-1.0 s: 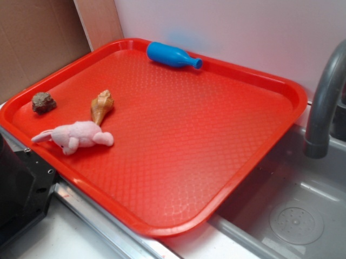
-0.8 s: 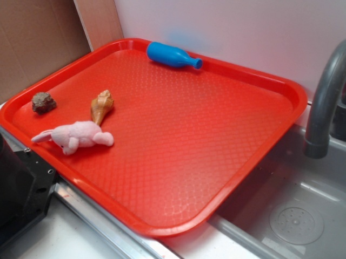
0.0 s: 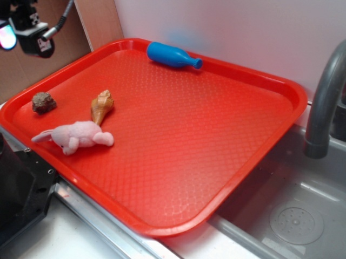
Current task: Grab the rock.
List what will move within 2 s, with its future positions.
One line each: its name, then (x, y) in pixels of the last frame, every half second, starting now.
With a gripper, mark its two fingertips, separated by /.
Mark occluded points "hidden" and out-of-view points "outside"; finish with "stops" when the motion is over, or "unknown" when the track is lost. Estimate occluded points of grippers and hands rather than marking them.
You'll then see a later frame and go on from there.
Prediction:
brown rock: (44, 103) (44, 103) (44, 103) (38, 85) (33, 67)
robot's right gripper: (12, 52)/(43, 56) (12, 80)/(48, 79) (34, 97)/(67, 97) (47, 111)/(73, 112) (37, 90)/(58, 92)

